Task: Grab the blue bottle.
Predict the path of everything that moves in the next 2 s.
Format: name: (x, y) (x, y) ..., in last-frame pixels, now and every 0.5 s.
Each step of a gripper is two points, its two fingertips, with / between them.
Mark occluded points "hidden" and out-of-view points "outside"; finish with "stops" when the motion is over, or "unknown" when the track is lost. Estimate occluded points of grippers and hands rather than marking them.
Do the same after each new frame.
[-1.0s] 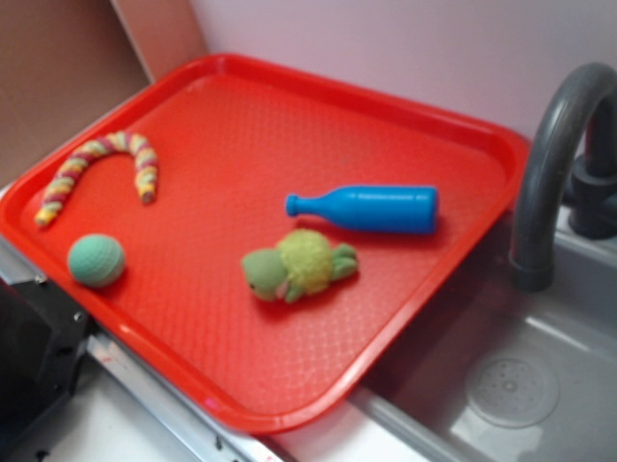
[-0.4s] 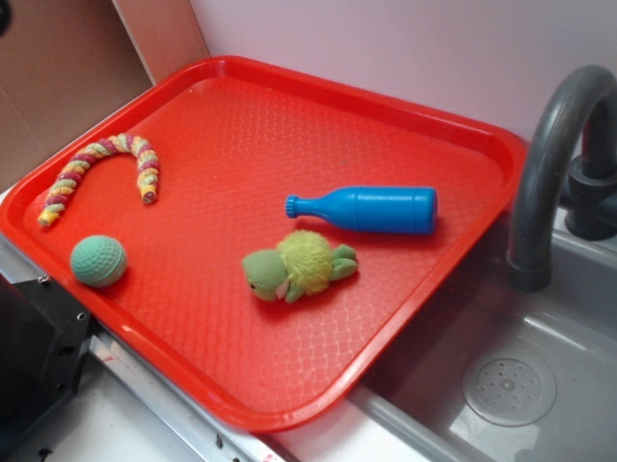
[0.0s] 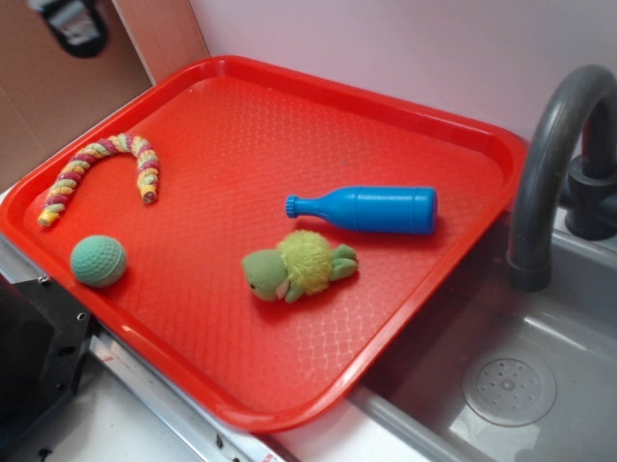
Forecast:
black robot gripper: (88, 48)/(81, 0) (225, 93)/(224, 27) (318, 132)/(321, 66) (352, 205)/(363, 147) (362, 236)/(377, 187)

